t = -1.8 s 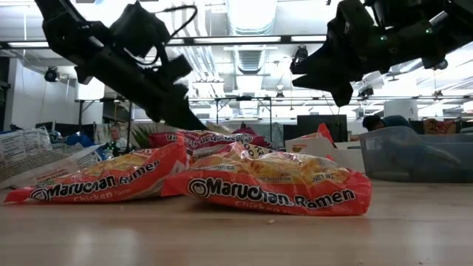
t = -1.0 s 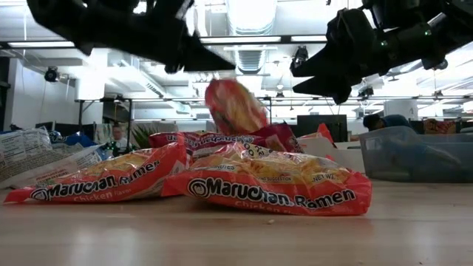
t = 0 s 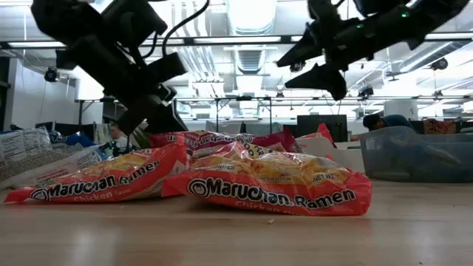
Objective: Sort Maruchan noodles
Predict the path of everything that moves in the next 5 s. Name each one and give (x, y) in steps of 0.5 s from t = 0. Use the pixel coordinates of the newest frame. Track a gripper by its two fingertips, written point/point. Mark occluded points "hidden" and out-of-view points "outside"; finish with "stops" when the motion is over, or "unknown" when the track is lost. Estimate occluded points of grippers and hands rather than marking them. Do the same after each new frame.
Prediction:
orange Maruchan ramen packet: hidden hidden hidden hidden hidden hidden (241, 100) (316, 98) (344, 120) (341, 143) (347, 147)
robot's left gripper: (193, 142)/(193, 142) (188, 150)/(188, 150) (178, 165)/(178, 165) (181, 181)/(181, 181) (182, 181)/(182, 181) (182, 168)/(182, 168) (185, 84)/(185, 84) (181, 31)/(181, 31) (182, 35)/(182, 35) (182, 39)/(182, 39) (181, 43)/(181, 43)
robot's right gripper: (276, 66)/(283, 83) (243, 106)/(255, 118) (227, 136)/(241, 144) (216, 151)/(234, 163) (199, 150)/(211, 166) (205, 146)/(206, 148) (230, 97)/(231, 98) (317, 89)/(317, 89) (341, 112)/(342, 112) (340, 137)/(341, 137) (345, 136)/(347, 135)

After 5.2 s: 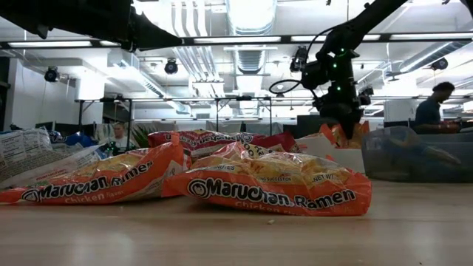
dark red Maruchan ramen packet: (268, 149) (268, 149) (268, 149) (268, 149) (268, 149) (268, 149) (257, 142) (244, 133) (234, 126) (236, 129) (238, 131)
robot's left gripper: (181, 43)/(181, 43) (181, 44)/(181, 44) (182, 47)/(182, 47) (190, 61)/(190, 61) (194, 65)/(194, 65) (194, 64)/(194, 64) (194, 65)/(194, 65) (208, 54)/(208, 47) (239, 93)/(241, 86) (243, 106)/(244, 105) (241, 103)/(241, 103)
robot's right gripper: (349, 136)/(351, 135) (350, 135)/(353, 134) (346, 131)/(353, 129) (322, 93)/(330, 96) (300, 79)/(295, 86) (309, 154)/(302, 147) (280, 174)/(278, 166) (255, 137)/(256, 137) (243, 119)/(243, 119) stops

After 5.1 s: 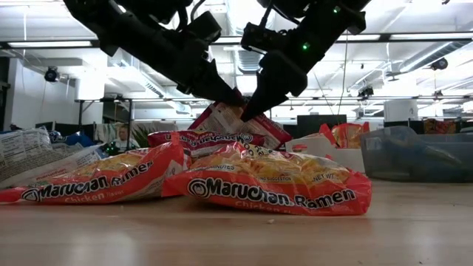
dark red Maruchan ramen packet: (238, 132) (238, 131) (220, 97) (203, 78) (199, 101) (201, 120) (198, 128) (196, 132) (199, 134) (201, 136) (202, 137)
robot's left gripper: (241, 102)/(241, 102) (241, 99)/(241, 99) (225, 54)/(225, 54) (205, 49)/(205, 49) (208, 81)/(208, 81) (212, 102)/(212, 102) (206, 111)/(206, 111) (204, 113)/(204, 113) (201, 112)/(204, 114) (199, 106)/(203, 110) (200, 104)/(204, 107)
robot's right gripper: (242, 119)/(242, 118) (242, 108)/(245, 107) (277, 53)/(280, 59) (294, 56)/(297, 63) (299, 67)/(301, 74) (300, 69)/(302, 75) (302, 74)/(305, 80) (302, 73)/(305, 81) (302, 73)/(305, 81) (304, 78)/(308, 86) (312, 92)/(318, 99)

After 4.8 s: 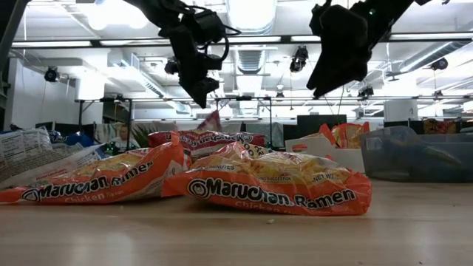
blue and white noodle packet: (43, 160) (43, 160) (43, 160) (43, 160) (43, 160) (43, 161) (93, 140) (143, 119) (187, 98) (200, 86) (212, 88)
robot's left gripper: (199, 104)/(203, 107) (199, 103)/(203, 106) (201, 78)/(203, 79) (166, 101)/(164, 101) (94, 127)/(91, 125) (80, 148)/(72, 152) (75, 163)/(70, 166) (141, 131)/(141, 131) (201, 77)/(201, 77) (214, 61)/(214, 61) (217, 55)/(217, 54)
robot's right gripper: (309, 87)/(314, 95) (314, 91)/(319, 99) (320, 86)/(325, 97) (315, 76)/(318, 90) (314, 75)/(316, 88) (315, 77)/(317, 89) (318, 76)/(319, 89) (300, 61)/(301, 78) (234, 54)/(241, 69) (218, 70)/(226, 78) (228, 70)/(228, 71)

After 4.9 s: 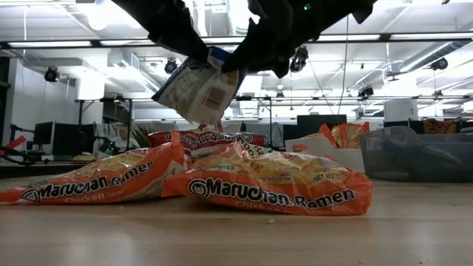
blue and white noodle packet: (200, 86) (248, 93) (323, 89) (401, 84) (391, 129) (389, 140) stops
robot's left gripper: (215, 60)/(215, 60) (215, 32)/(214, 33) (212, 20)/(212, 20) (210, 28)/(211, 29) (205, 36)/(206, 39) (205, 36)/(206, 39) (204, 39)/(206, 40) (195, 62)/(193, 58) (166, 101)/(163, 96) (160, 105)/(157, 99) (162, 104)/(159, 99)
robot's right gripper: (224, 70)/(224, 71) (262, 71)/(262, 71) (339, 57)/(339, 57) (408, 56)/(409, 56) (389, 99)/(390, 99) (387, 119)/(395, 122) (377, 102)/(395, 109) (358, 73)/(370, 84) (288, 49)/(290, 63) (233, 90)/(233, 99) (205, 129)/(204, 130)

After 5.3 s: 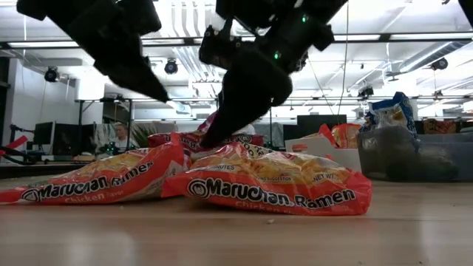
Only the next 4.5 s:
dark red Maruchan ramen packet: (206, 147) (216, 126) (225, 105) (240, 92) (248, 100) (240, 121) (236, 134) (234, 143) stops
robot's left gripper: (167, 100)/(166, 96) (191, 58)/(190, 55) (188, 35)/(187, 36) (174, 15)/(174, 14) (171, 23)/(172, 24) stops
robot's right gripper: (204, 148)/(204, 146) (206, 159)/(207, 159) (217, 97)/(217, 98) (238, 78)/(238, 78) (248, 83)/(248, 83) (235, 107)/(235, 107) (232, 121)/(233, 121) (234, 136)/(236, 138) (234, 125)/(242, 130) (229, 85)/(236, 95)

